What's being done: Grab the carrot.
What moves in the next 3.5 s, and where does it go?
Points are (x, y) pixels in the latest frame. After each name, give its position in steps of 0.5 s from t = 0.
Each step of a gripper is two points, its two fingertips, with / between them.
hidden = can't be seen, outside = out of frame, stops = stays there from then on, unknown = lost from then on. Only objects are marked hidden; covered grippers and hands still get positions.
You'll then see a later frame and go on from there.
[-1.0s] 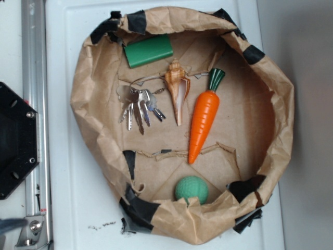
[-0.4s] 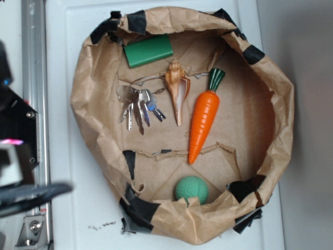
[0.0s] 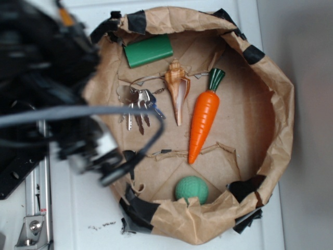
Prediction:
orange toy carrot: (205, 114) (205, 114) (205, 114) (205, 114) (205, 114) (219, 115) (215, 116) (198, 117)
black robot gripper: (47, 94)/(78, 116) (112, 89)/(146, 113) (138, 91)/(175, 118) (170, 96)/(205, 119) (197, 102)/(229, 122) (211, 105)/(233, 117) (208, 104)/(230, 118) (192, 102)/(214, 123)

